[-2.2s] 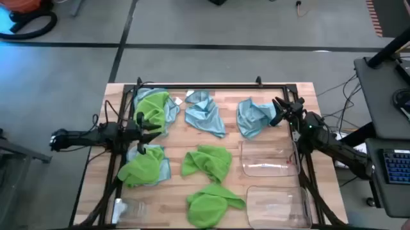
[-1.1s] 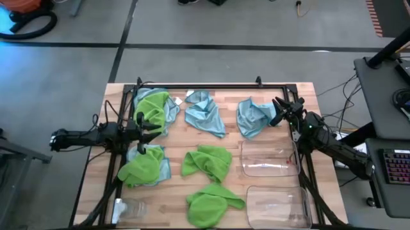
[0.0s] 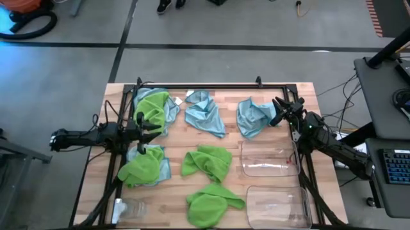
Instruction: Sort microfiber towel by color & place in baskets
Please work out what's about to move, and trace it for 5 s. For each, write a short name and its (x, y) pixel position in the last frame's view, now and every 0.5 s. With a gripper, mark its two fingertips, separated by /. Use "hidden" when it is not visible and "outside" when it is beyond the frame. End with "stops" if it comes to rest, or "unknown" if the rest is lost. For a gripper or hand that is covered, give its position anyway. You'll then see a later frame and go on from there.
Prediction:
robot's left gripper: (161, 127)/(162, 132) (161, 127)/(162, 132) (161, 127)/(162, 132) (161, 127)/(162, 132) (161, 127)/(162, 132) (161, 127)/(162, 132) (161, 127)/(162, 132) (161, 127)/(162, 132) (157, 116)/(159, 121) (149, 105)/(152, 109) (149, 106)/(153, 109)

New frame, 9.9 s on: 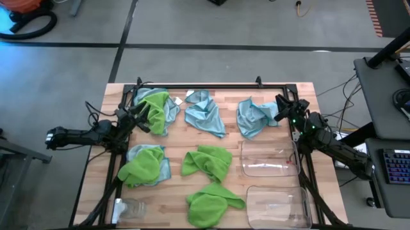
green microfiber towel: (152, 112) (152, 112) (152, 112) (152, 112) (152, 112) (152, 112) (154, 112) (158, 113) (177, 111) (199, 120) (217, 129)
robot's left gripper: (147, 102)/(150, 105) (143, 98)/(147, 101) (144, 100)/(148, 103) (144, 104)/(149, 107) (149, 105)/(153, 109) (153, 107)/(156, 110) (154, 114)/(158, 117) (163, 115)/(164, 115) (182, 105)/(182, 105) (200, 109)/(200, 109) (216, 118)/(216, 118)
robot's right gripper: (274, 96)/(276, 95) (272, 98)/(273, 97) (268, 96)/(269, 95) (262, 95)/(264, 93) stops

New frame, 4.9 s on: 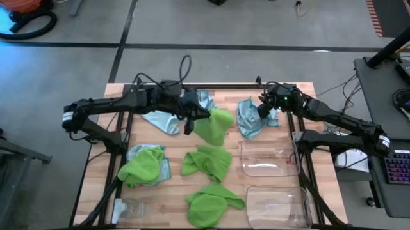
green microfiber towel: (213, 126) (234, 143) (241, 148) (242, 146) (242, 140) (241, 138) (240, 136) stops
robot's left gripper: (212, 115)/(212, 115) (237, 134)/(237, 134) (247, 144)/(247, 144) (250, 135)/(250, 135) (239, 125)/(239, 125) (237, 118)/(237, 118) (236, 120)/(236, 120) (236, 119)/(236, 119) (236, 116)/(236, 116) stops
robot's right gripper: (259, 96)/(261, 94) (259, 96)/(261, 94) (259, 96)/(261, 94) (255, 101)/(256, 99) (249, 116)/(249, 113) (248, 125)/(248, 122) (245, 111)/(246, 105) (244, 113)/(246, 107) (246, 116)/(247, 110) (242, 125)/(243, 119) (239, 126)/(239, 125)

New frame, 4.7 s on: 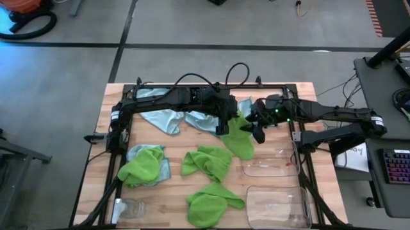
green microfiber towel: (238, 136) (238, 136) (240, 135) (243, 134) (248, 133) (262, 138) (269, 146) (270, 151) (268, 155) (266, 158) (266, 160)
robot's left gripper: (237, 114)/(237, 114) (237, 115)/(237, 115) (234, 115)/(235, 118) (222, 113)/(223, 119) (217, 113)/(218, 119) stops
robot's right gripper: (240, 128)/(241, 122) (240, 126)/(240, 125) (240, 126)/(240, 126) (246, 126)/(246, 126) (257, 125)/(257, 125) (269, 128)/(269, 128) (276, 137)/(276, 137) (276, 149)/(276, 149) (272, 169)/(272, 169) (271, 170)/(271, 170) (269, 173)/(270, 169)

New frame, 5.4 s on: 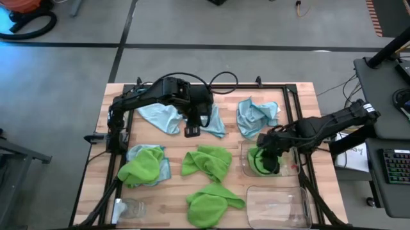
light blue microfiber towel: (161, 110) (161, 110) (161, 110) (161, 110) (161, 110) (161, 110) (161, 110) (163, 115) (186, 129) (213, 135) (217, 141)
robot's left gripper: (199, 118)/(199, 124) (185, 111)/(186, 117) (171, 117)/(173, 122) (162, 114)/(165, 118) (166, 119)/(169, 123) (168, 122)/(170, 126) (170, 126)/(170, 126) (182, 120)/(182, 120) (198, 116)/(198, 116) (206, 122)/(206, 122) (202, 126)/(202, 126)
robot's right gripper: (259, 160)/(260, 156) (256, 152)/(257, 148) (255, 153)/(256, 149) (251, 154)/(251, 150) (251, 154)/(251, 150) (251, 154)/(251, 150) (251, 154)/(251, 150) (251, 154)/(251, 150) (247, 144)/(248, 140) (238, 147)/(238, 142) (235, 156)/(235, 151)

